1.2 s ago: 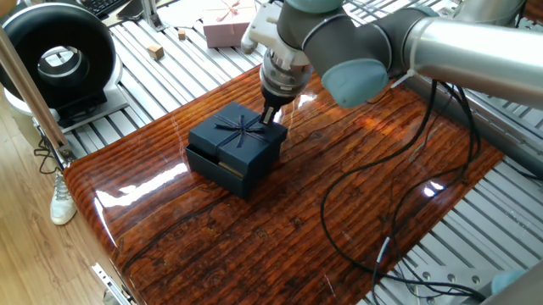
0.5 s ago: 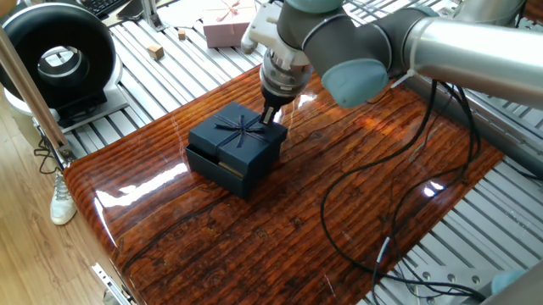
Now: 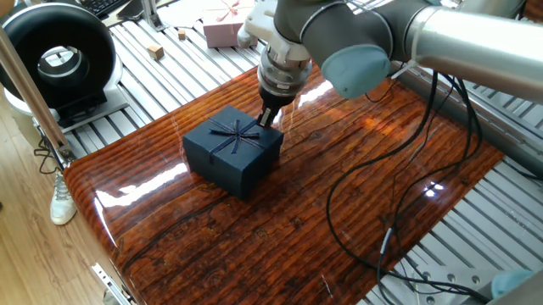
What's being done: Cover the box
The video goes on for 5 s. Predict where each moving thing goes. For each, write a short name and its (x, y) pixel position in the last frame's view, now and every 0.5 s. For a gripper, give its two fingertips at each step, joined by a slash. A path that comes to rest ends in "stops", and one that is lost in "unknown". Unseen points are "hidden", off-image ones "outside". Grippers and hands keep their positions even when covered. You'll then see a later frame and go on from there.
dark blue lid with ribbon bow: (234, 141) (234, 141) (231, 146) (231, 147) (231, 147) (231, 147) (231, 147) (231, 147) (230, 149) (230, 152) (230, 153)
gripper: (265, 129)/(266, 128) (268, 124)/(268, 124) (257, 138)/(258, 138) (243, 149)/(244, 149) (232, 157)/(233, 157) (229, 160)/(229, 160) (228, 161)/(228, 161) (224, 162)/(224, 162) (219, 163)/(219, 163) stops

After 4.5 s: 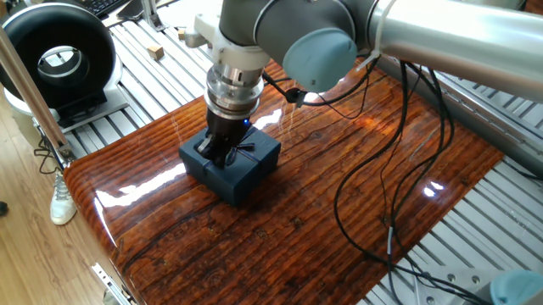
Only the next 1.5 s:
gripper: (218, 163)/(219, 163) (216, 162)/(217, 162) (218, 159)/(218, 159) (226, 138)/(226, 138)

